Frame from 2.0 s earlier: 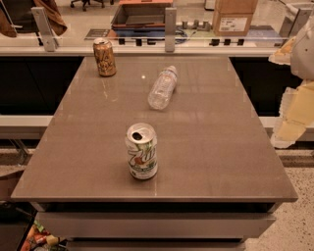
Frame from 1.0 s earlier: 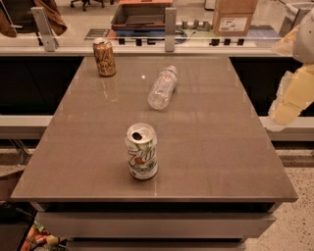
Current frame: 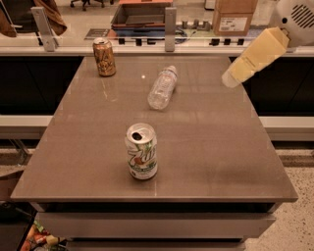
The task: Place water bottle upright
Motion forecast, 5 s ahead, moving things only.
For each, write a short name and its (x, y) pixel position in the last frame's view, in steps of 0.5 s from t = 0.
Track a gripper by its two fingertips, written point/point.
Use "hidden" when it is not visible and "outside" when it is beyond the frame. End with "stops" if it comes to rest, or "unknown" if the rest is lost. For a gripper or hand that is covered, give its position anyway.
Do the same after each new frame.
robot gripper with yellow fingers: (228, 82)/(262, 40) (211, 77)/(253, 39) (201, 72)/(255, 44) (191, 67)/(258, 51) (180, 66)/(253, 57) (171, 64)/(249, 61) (169, 63)/(247, 63) (161, 59)/(235, 66) (156, 56)/(227, 69) (150, 61)/(218, 75) (147, 67)/(210, 82)

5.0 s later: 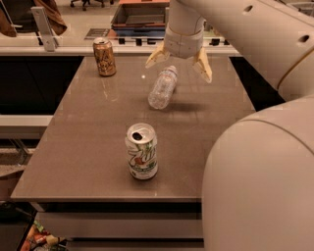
clear plastic water bottle: (163, 88) (163, 88) (163, 88) (163, 88) (163, 88) (163, 88) (161, 87) (160, 87) (160, 87) (169, 83) (177, 79)
robot gripper with yellow fingers: (147, 67)/(210, 82) (142, 69)/(203, 85) (137, 71)/(196, 86) (136, 75)/(194, 89) (142, 80)/(184, 91) (148, 85)/(175, 93) (149, 85)/(172, 92) (148, 85)/(171, 92) (148, 85)/(171, 92) (155, 81)/(177, 89) (163, 76)/(183, 86)

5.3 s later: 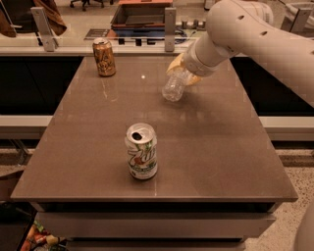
clear plastic water bottle: (183, 77) (190, 68) (197, 60) (198, 57) (198, 52) (199, 43) (202, 35) (202, 37) (199, 40) (195, 44) (191, 49)
robot gripper with yellow fingers: (167, 73)/(187, 84) (177, 65)/(195, 77) (186, 57)/(202, 69) (186, 57)/(202, 68) (187, 53)/(203, 63) (189, 45)/(204, 52) (191, 38)/(204, 39) (192, 41)/(204, 38) (190, 46)/(202, 41) (186, 53)/(199, 46) (183, 59)/(196, 51)

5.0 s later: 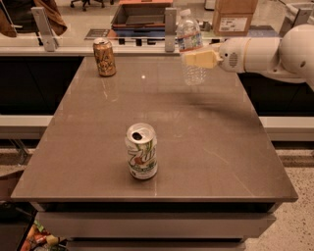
clear plastic water bottle: (191, 49) (187, 47) (184, 49) (182, 53) (179, 58) (176, 62) (174, 63) stops
robot gripper with yellow fingers: (183, 59)/(196, 51) (179, 58)/(192, 49) (176, 61)/(190, 51) (174, 65)/(188, 55) (171, 70)/(186, 59) (168, 74)/(184, 62) (166, 74)/(182, 62) stops

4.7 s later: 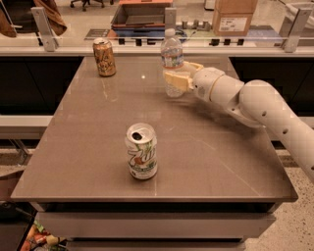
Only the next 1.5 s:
robot gripper with yellow fingers: (164, 76)/(181, 64) (164, 75)/(181, 63) (164, 75)/(182, 63) (157, 84)/(192, 59)

